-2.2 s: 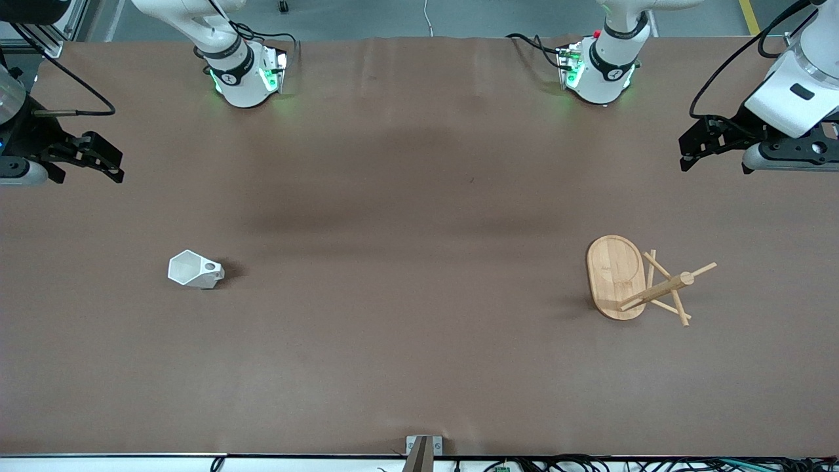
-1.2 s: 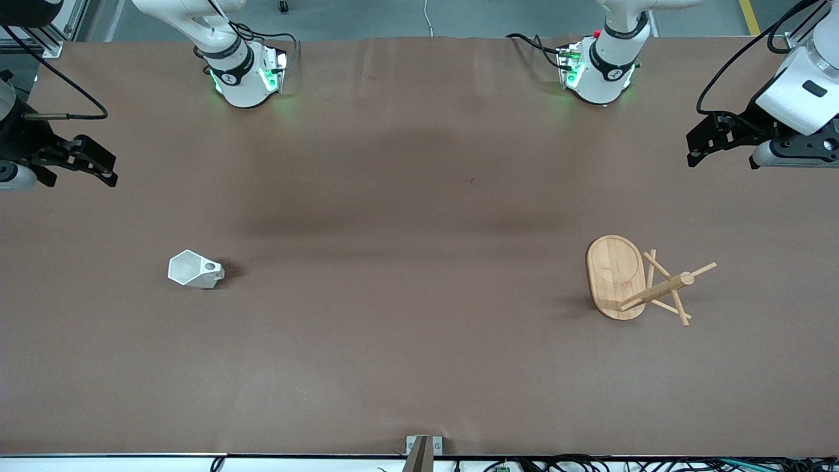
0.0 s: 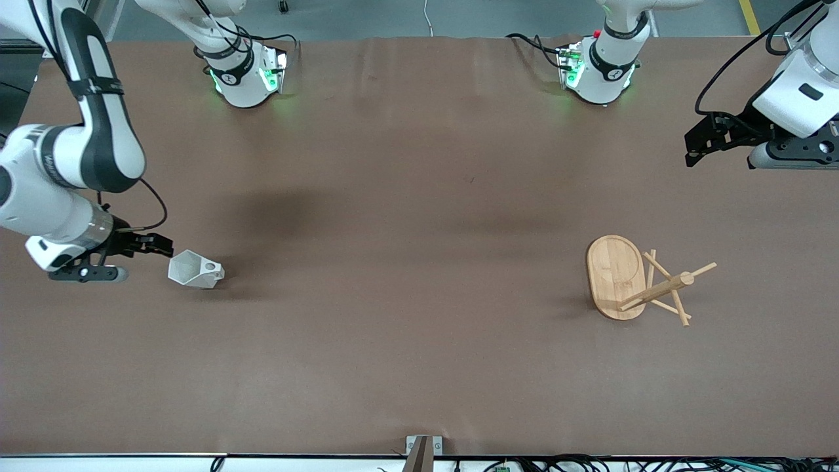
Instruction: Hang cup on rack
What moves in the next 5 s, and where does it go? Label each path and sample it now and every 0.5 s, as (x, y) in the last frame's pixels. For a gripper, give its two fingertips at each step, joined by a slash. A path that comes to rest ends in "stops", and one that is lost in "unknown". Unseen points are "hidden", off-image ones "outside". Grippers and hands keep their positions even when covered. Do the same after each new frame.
white faceted cup: (195, 270) (195, 270) (195, 270) (202, 263) (242, 244) (321, 221) (378, 192) (400, 163) (407, 147) (411, 136) (415, 135)
robot's left gripper: (689, 162)/(746, 165) (689, 162)/(745, 164) (688, 161)/(744, 164) (688, 161)/(744, 164) (687, 161)/(743, 164) (648, 161)/(702, 170) (522, 124)/(567, 152) (458, 85)/(489, 122) (442, 90)/(467, 130) (428, 94)/(451, 135) (422, 100)/(441, 138)
robot's right gripper: (133, 252)/(169, 252) (151, 258)/(184, 257) (168, 269)/(181, 269) (168, 266)/(169, 266) (216, 245)/(218, 245) (303, 224)/(304, 223) (364, 195)/(365, 195) (385, 174)/(385, 173) (394, 149)/(395, 148) (398, 142)/(399, 141) (398, 141)/(399, 140)

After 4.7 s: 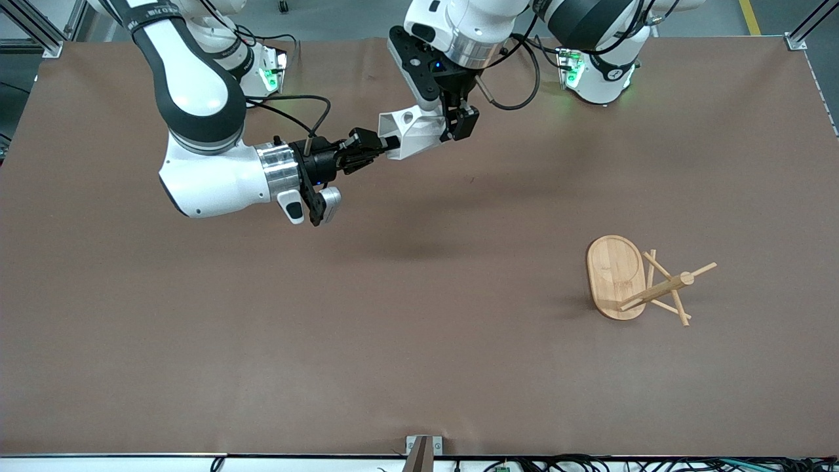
white faceted cup: (413, 132) (416, 137) (420, 141) (451, 166) (526, 216) (581, 238) (603, 243) (612, 247) (617, 252) (627, 258) (630, 267)
robot's left gripper: (423, 94)/(444, 135) (425, 106)/(440, 140) (429, 114)/(444, 144) (457, 140)/(479, 168) (527, 186)/(555, 208) (578, 208)/(606, 224) (598, 214)/(624, 228) (605, 219)/(631, 234) (610, 223)/(636, 239) (621, 227)/(647, 244) (624, 238)/(649, 254)
robot's right gripper: (398, 141)/(399, 140) (398, 140)/(399, 139) (398, 143)/(400, 140) (357, 168)/(369, 149) (259, 190)/(284, 170) (140, 199)/(180, 186) (26, 200)/(82, 194) (37, 193)/(90, 191) (19, 182)/(75, 185) stops

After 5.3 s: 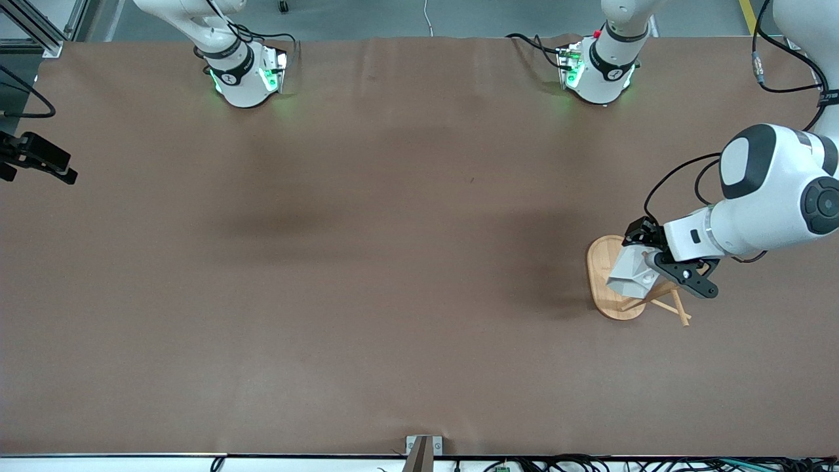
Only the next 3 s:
robot's left gripper: (625, 243)/(650, 259) (632, 247)/(667, 268) (643, 245)/(684, 263) (665, 230)/(714, 245) (691, 224)/(746, 236) (710, 192)/(772, 199) (692, 154)/(749, 160)

